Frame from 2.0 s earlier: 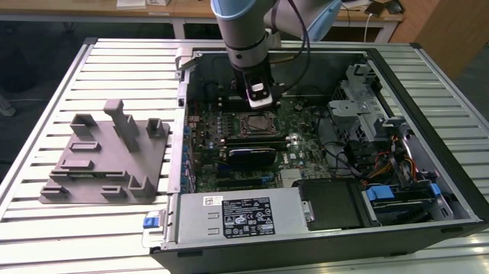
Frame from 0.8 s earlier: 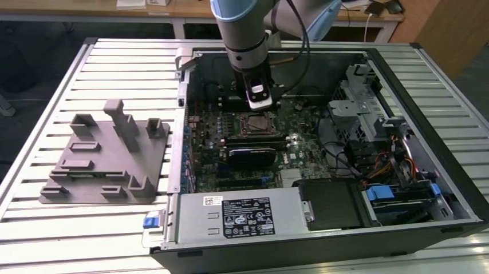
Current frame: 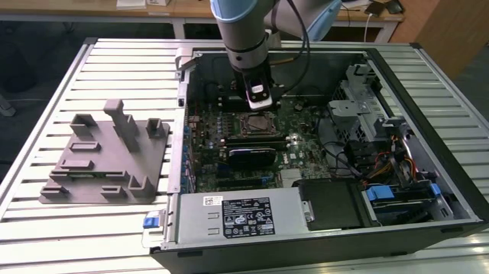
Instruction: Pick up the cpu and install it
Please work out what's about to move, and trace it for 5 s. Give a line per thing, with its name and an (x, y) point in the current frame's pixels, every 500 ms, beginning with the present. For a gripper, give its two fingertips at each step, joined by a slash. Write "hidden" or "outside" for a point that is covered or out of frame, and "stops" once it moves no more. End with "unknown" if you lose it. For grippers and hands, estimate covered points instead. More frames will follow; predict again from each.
gripper: (261, 112)/(260, 112) (261, 110)/(261, 110) (261, 108)/(261, 108) (262, 106)/(261, 105) (262, 105)/(261, 105) (261, 107)/(261, 107) (259, 110)/(259, 110) (258, 113)/(257, 113) (257, 117)/(257, 117) (257, 121)/(257, 121) (257, 124)/(257, 124)

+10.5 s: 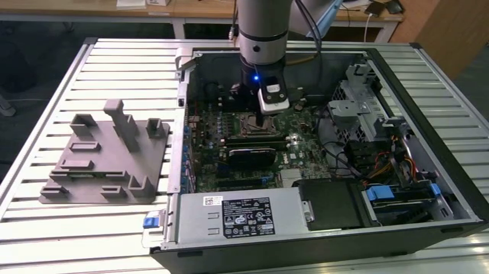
gripper: (260, 126)/(260, 126) (260, 127)/(260, 127) (260, 129)/(260, 129) (260, 130)/(259, 130) (258, 132)/(258, 132) (256, 133)/(256, 133) (255, 135)/(255, 135) (253, 136)/(253, 136) (252, 138)/(251, 138) (250, 139)/(250, 139) (248, 140)/(248, 140)

